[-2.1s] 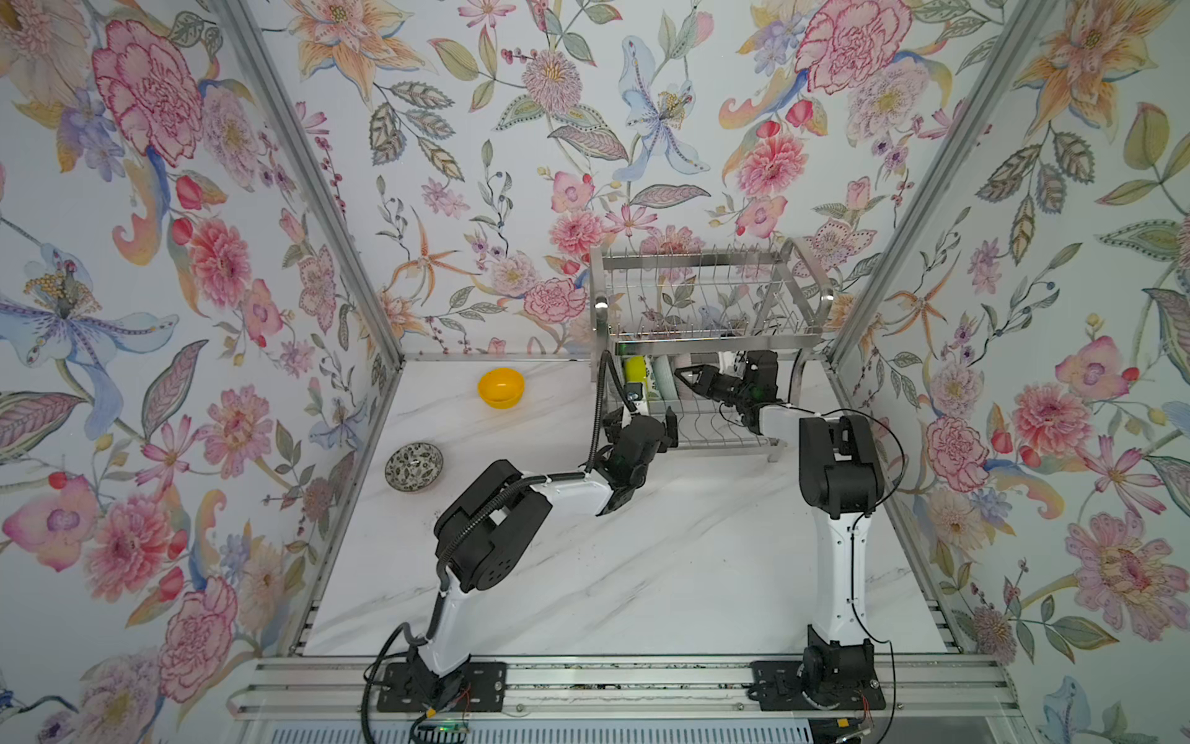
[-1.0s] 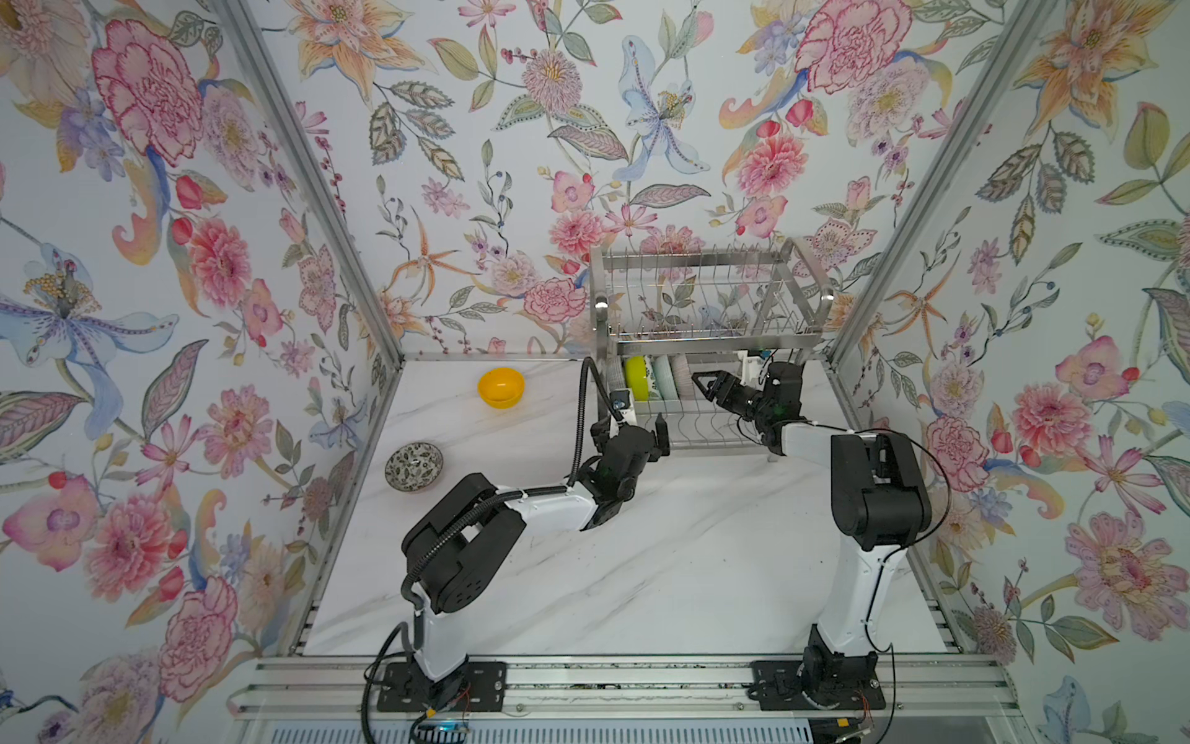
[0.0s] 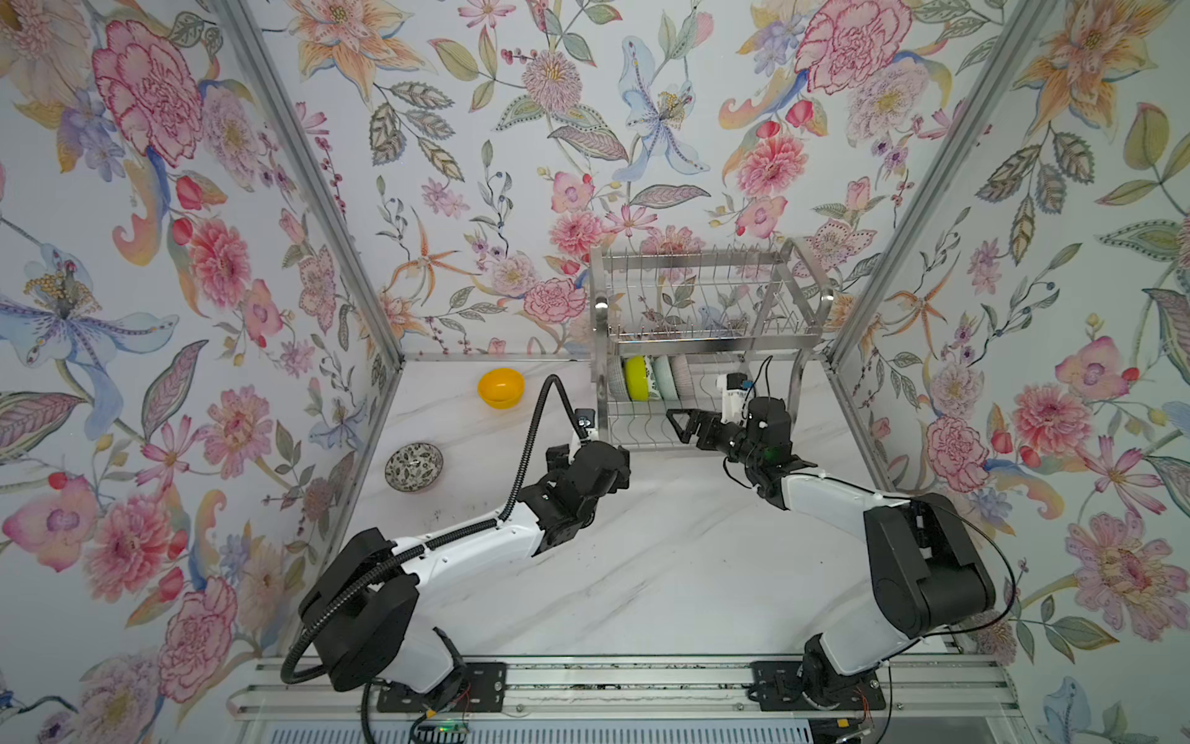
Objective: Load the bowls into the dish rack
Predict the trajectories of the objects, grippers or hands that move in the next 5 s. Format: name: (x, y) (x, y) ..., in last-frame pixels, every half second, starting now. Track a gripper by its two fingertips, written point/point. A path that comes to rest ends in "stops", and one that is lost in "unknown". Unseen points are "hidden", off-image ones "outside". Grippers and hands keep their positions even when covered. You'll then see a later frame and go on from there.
pink bowl with patterned interior: (415, 467) (415, 467) (415, 467) (415, 467) (415, 467) (416, 471) (456, 476) (506, 495) (599, 493) (643, 494) (661, 492)
robot's left gripper: (569, 447)/(619, 449) (503, 445)/(552, 443) (443, 453)/(491, 448) (429, 465)/(466, 458) (437, 470)/(453, 467) (446, 462)/(450, 461) (485, 462)/(489, 460) (539, 480)/(543, 479) (632, 490)/(636, 491) (675, 500)/(679, 501) (682, 498)/(686, 500)
robot's right gripper: (668, 412)/(697, 416) (637, 437)/(672, 427) (583, 452)/(620, 432) (567, 470)/(604, 445) (569, 469)/(606, 445) (595, 458)/(635, 437) (609, 455)/(651, 437) (644, 435)/(689, 424) (701, 428)/(747, 429) (733, 431)/(777, 439) (735, 434)/(779, 443)

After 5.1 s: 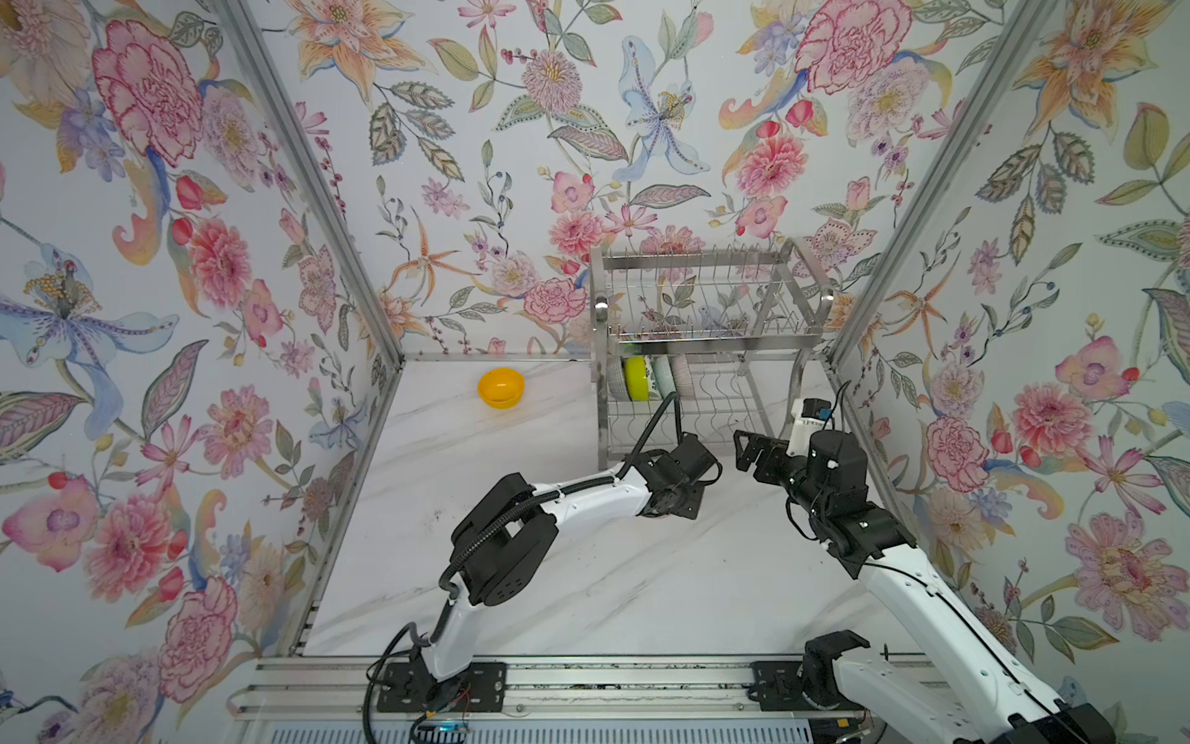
pink bowl with patterned interior: (664, 491) (664, 491) (664, 491) (664, 491) (664, 491) (664, 491) (664, 491) (664, 491) (663, 490) (658, 483) (649, 459)
robot's left gripper: (682, 498)/(686, 500) (680, 501)/(692, 505) (677, 500)/(697, 508) (677, 494)/(702, 503) (664, 462)/(701, 473) (607, 449)/(659, 462) (552, 475)/(600, 478) (527, 496)/(571, 488) (523, 496)/(560, 480) (546, 488)/(579, 473) (596, 467)/(631, 462)
robot's right gripper: (736, 433)/(780, 443) (738, 436)/(781, 448) (741, 436)/(782, 449) (742, 438)/(782, 451) (741, 438)/(781, 453) (715, 445)/(755, 460) (673, 470)/(714, 481) (674, 492)/(695, 497) (681, 497)/(683, 497) (678, 480)/(680, 480) (668, 451)/(671, 452)

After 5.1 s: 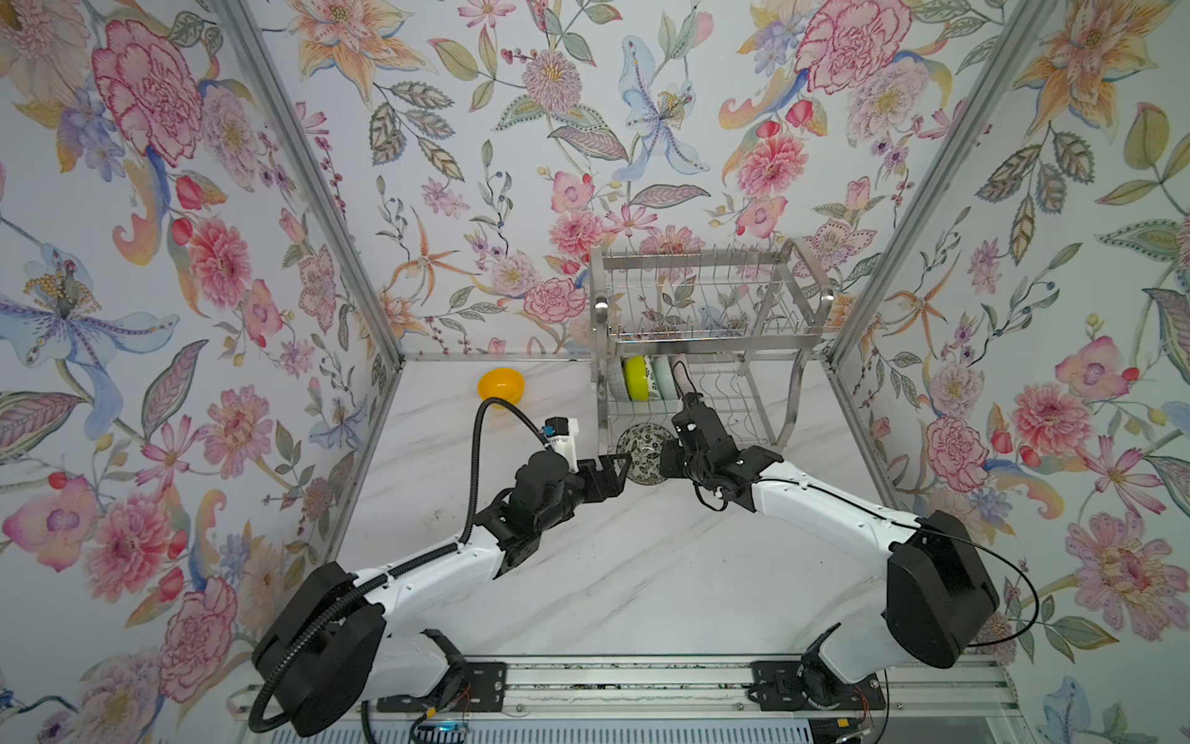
pink bowl with patterned interior: (647, 454) (645, 449) (644, 444) (643, 442) (642, 440) (637, 439) (628, 443) (621, 444) (630, 440) (646, 438) (660, 436)
robot's left gripper: (596, 463)/(631, 458) (613, 454)/(628, 453) (617, 447)/(621, 446) (615, 445)/(619, 445) (615, 446)/(625, 444) (617, 443)/(624, 441) (607, 450)/(614, 449) (595, 450)/(603, 448) (604, 450)/(612, 450) (618, 443)/(626, 443) (631, 434)/(639, 434)
robot's right gripper: (668, 451)/(670, 451) (664, 437)/(667, 438) (663, 441)/(665, 441) (662, 440)/(664, 440) (653, 437)/(655, 437) (652, 435)/(654, 435) (639, 434)/(656, 436) (652, 406)/(681, 420) (694, 394)/(710, 429) (719, 395)/(713, 438) (710, 388)/(693, 432)

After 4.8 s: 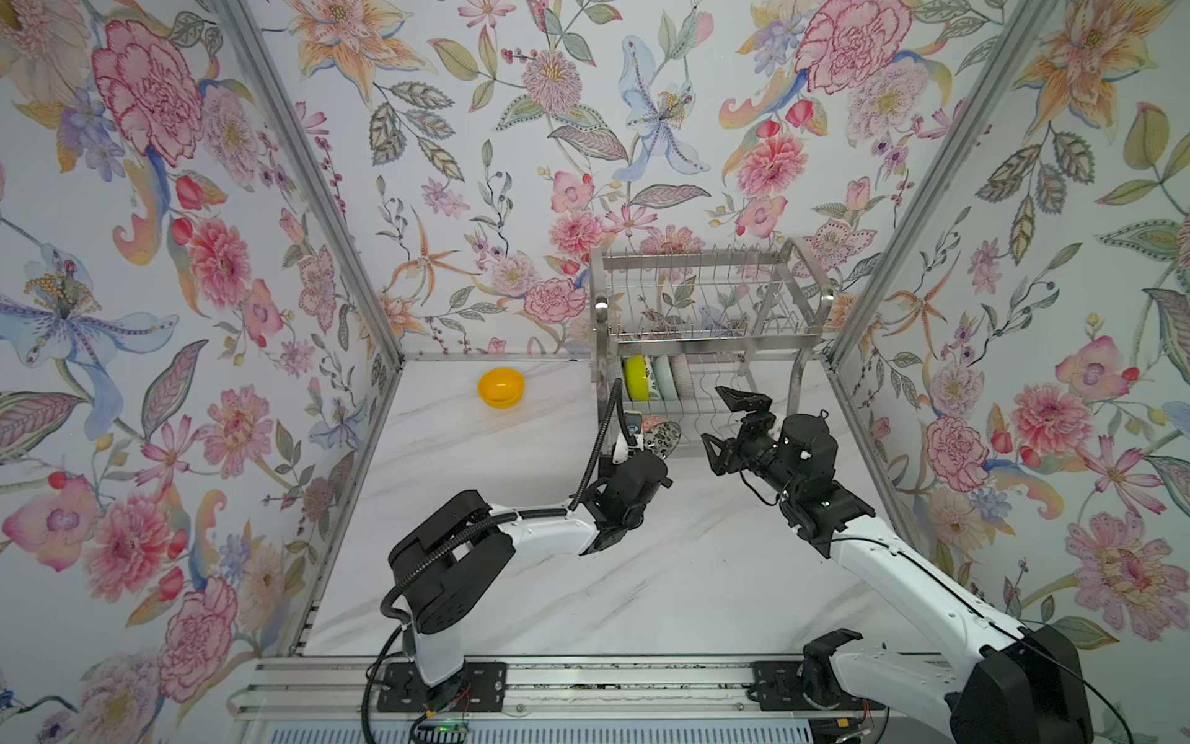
pink bowl with patterned interior: (656, 437) (666, 435) (667, 433) (668, 433) (671, 431) (680, 426) (704, 428) (721, 428) (733, 409) (733, 391) (723, 383)
robot's left gripper: (626, 437)/(635, 438) (634, 433)/(643, 434) (641, 431)/(649, 432) (641, 430)/(650, 431) (634, 433)/(654, 436) (617, 435)/(667, 440) (619, 442)/(670, 447) (645, 437)/(695, 445) (653, 423)/(699, 428) (654, 411)/(700, 413) (650, 409)/(696, 411)
robot's right gripper: (718, 389)/(703, 433) (694, 393)/(679, 432) (680, 404)/(672, 425) (675, 404)/(671, 412) (675, 405)/(674, 408) (690, 399)/(689, 402) (707, 408)/(708, 410) (710, 414)/(711, 415) (719, 398)/(720, 399) (717, 382)/(719, 383) (712, 374)/(713, 375)

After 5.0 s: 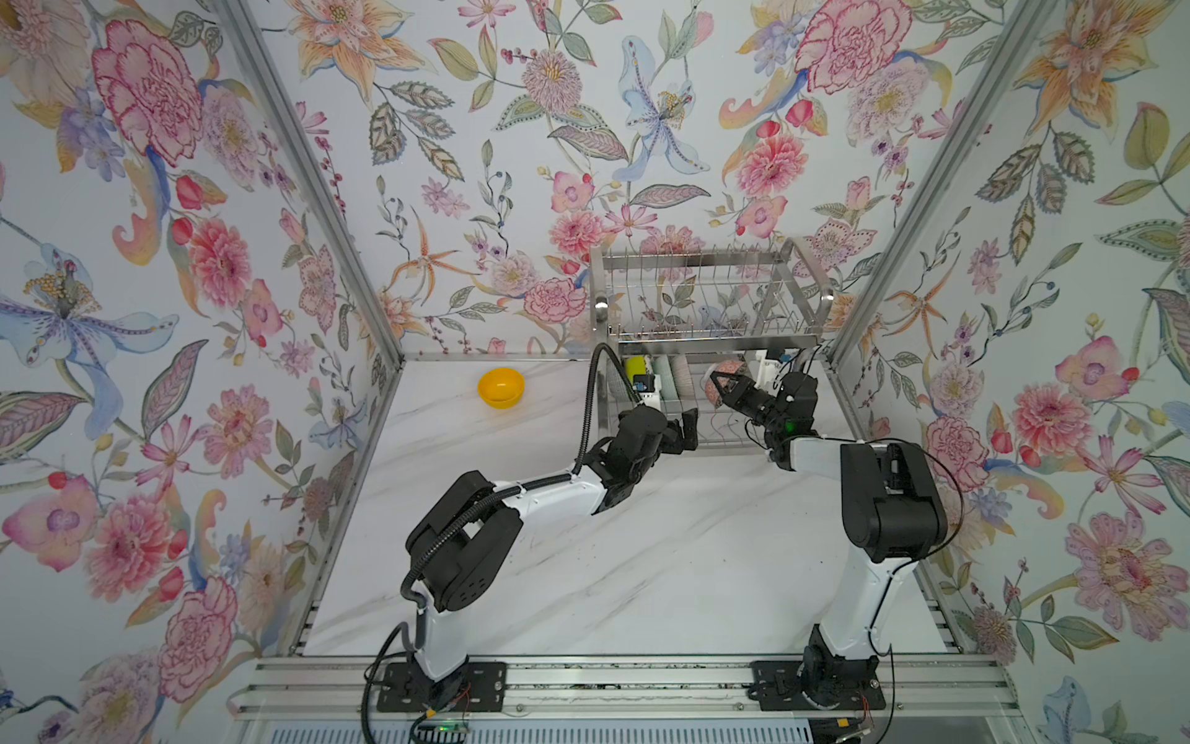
pink bowl with patterned interior: (723, 383) (715, 378) (710, 373) stops
robot's right gripper: (712, 374)/(713, 375) (706, 362)/(707, 363) (701, 361)/(702, 362) (697, 356)/(698, 357) (693, 354)/(693, 354) (690, 355)/(690, 356) (688, 359)/(689, 359) stops

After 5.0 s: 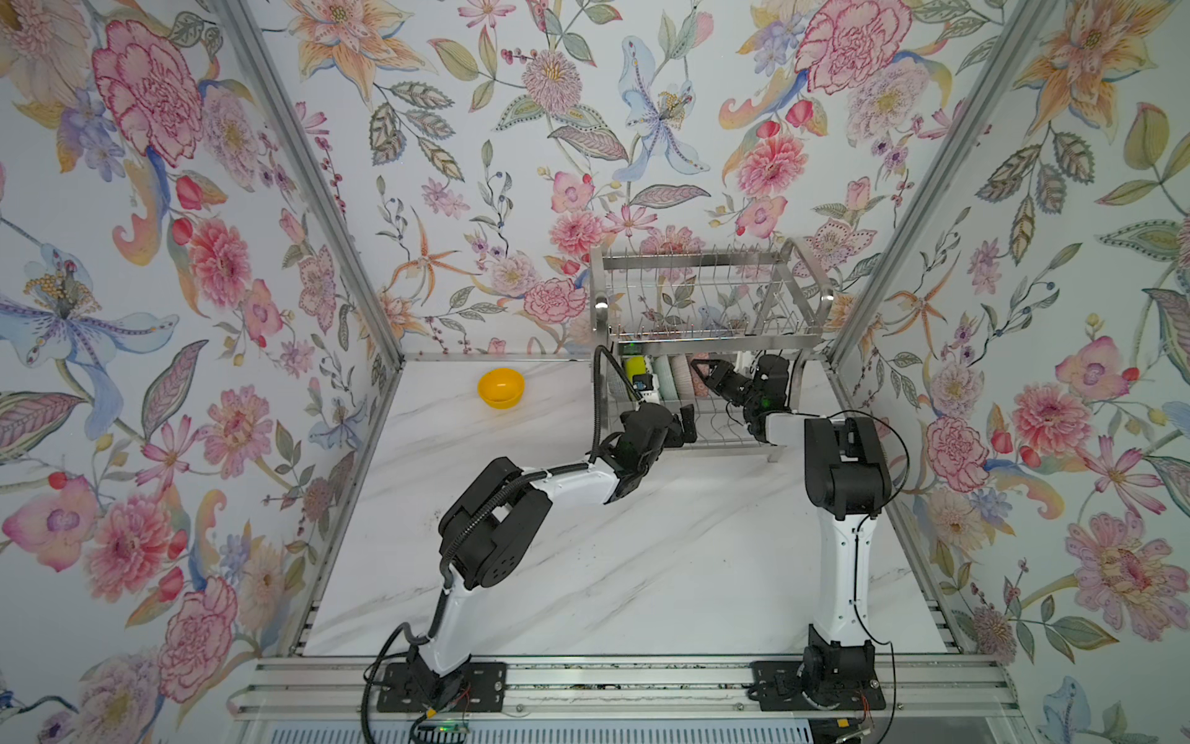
two-tier metal dish rack: (705, 350) (705, 350) (705, 350) (705, 350) (705, 350) (705, 350) (705, 350) (705, 350) (705, 350) (705, 350) (679, 342)
robot's left gripper: (649, 409)/(691, 407) (647, 412)/(690, 409) (646, 413)/(689, 411) (643, 416)/(686, 414) (636, 425)/(679, 422) (630, 435)/(675, 434) (622, 446)/(668, 445) (621, 444)/(667, 442) (618, 443)/(665, 441) (612, 441)/(659, 439) (604, 433)/(651, 429)
robot's right gripper: (692, 361)/(696, 365) (695, 359)/(699, 363) (697, 363)/(703, 369) (704, 369)/(711, 376) (708, 373)/(719, 382) (702, 386)/(719, 397) (707, 408)/(736, 417) (779, 425)/(819, 446) (784, 399)/(813, 411) (780, 395)/(791, 398) (752, 399)/(761, 399)

